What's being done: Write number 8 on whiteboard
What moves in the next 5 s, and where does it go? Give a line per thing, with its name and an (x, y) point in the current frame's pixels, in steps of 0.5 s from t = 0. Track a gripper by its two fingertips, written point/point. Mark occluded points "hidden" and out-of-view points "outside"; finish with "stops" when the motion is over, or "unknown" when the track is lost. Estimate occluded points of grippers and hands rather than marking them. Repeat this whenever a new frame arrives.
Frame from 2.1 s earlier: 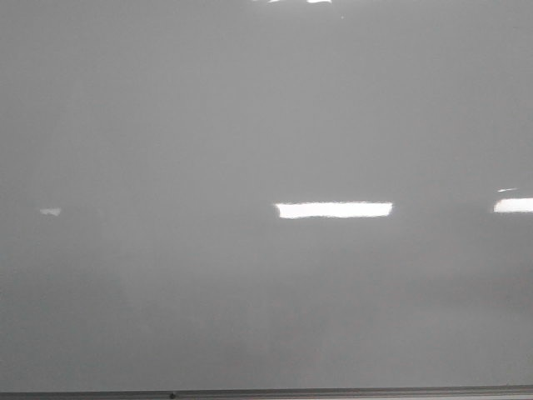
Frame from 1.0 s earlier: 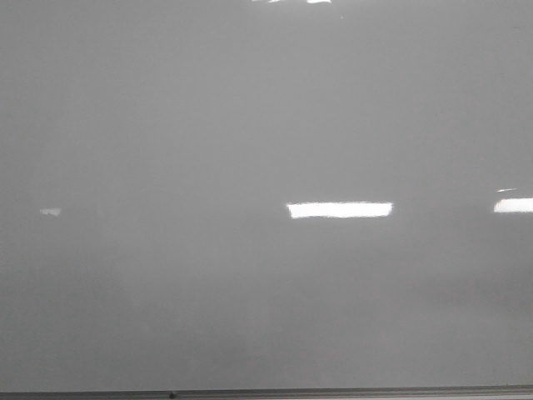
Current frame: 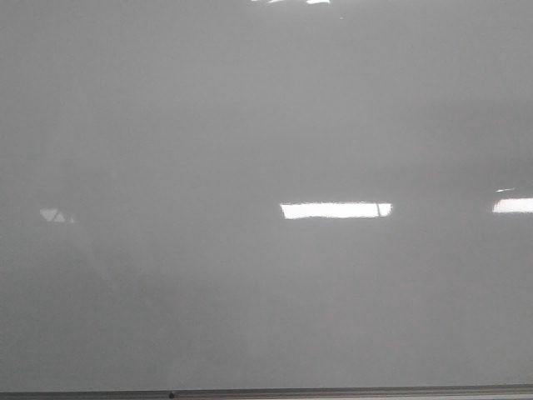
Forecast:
black whiteboard marker with taped red piece: hidden hidden hidden hidden hidden hidden hidden hidden hidden (23, 110) (58, 131)
robot's left gripper: outside outside outside outside outside outside outside outside outside (33, 181)/(37, 194) (110, 223)/(110, 249)

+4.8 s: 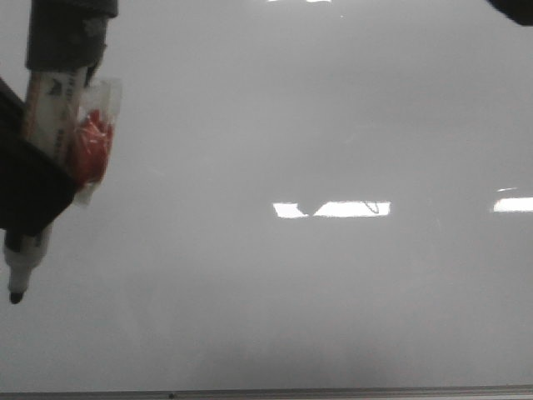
black whiteboard marker with taped red piece: (55, 133) (63, 128) (63, 128) (67, 123) (139, 104) (211, 84) (313, 54) (289, 16) (241, 53) (232, 99) (277, 145)
robot's left gripper: (94, 230)/(94, 255) (110, 223)/(110, 249) (110, 223)/(110, 249) (116, 211)/(118, 235) (124, 204)/(128, 226) (110, 92)/(129, 163) outside outside outside outside outside
robot's right gripper: outside outside outside/(68, 60) outside/(51, 63) outside/(35, 60) (9, 52)/(44, 56) outside outside (255, 19)/(270, 29) (227, 71)/(241, 79) (296, 115)/(310, 122)

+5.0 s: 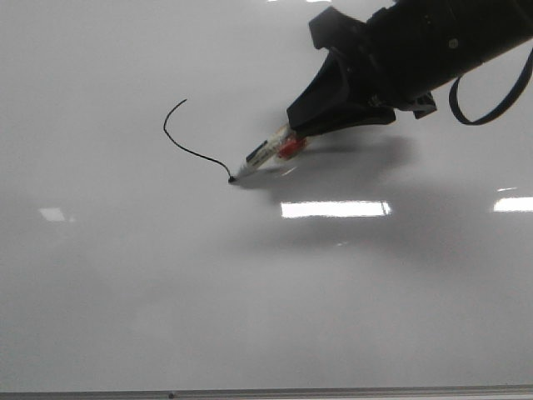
black whiteboard marker with taped red piece: (277, 145) (226, 177) (230, 116) (247, 84) (221, 49) (130, 12) (209, 36) (63, 19) (54, 25) (43, 36) (13, 39)
robot's left gripper: outside outside outside outside outside outside outside (71, 69)/(77, 70) (75, 67)/(75, 67) (102, 105)/(106, 111) (10, 105)/(22, 103)
robot's right gripper: (296, 116)/(310, 122) (245, 148)/(260, 154) (245, 83)/(259, 91) (282, 41)/(296, 50) (240, 37)/(254, 46) outside outside outside outside outside outside

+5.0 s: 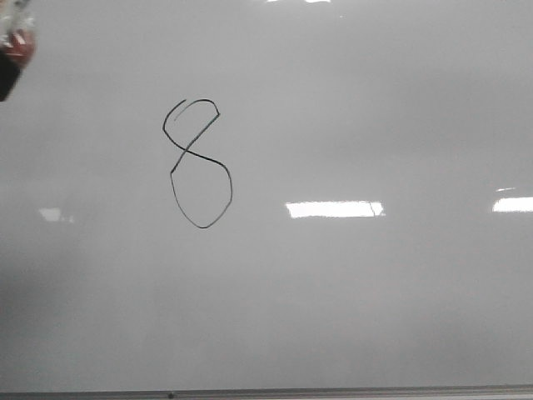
robot's left gripper: (8, 105)/(21, 103) outside outside outside outside outside outside outside stops

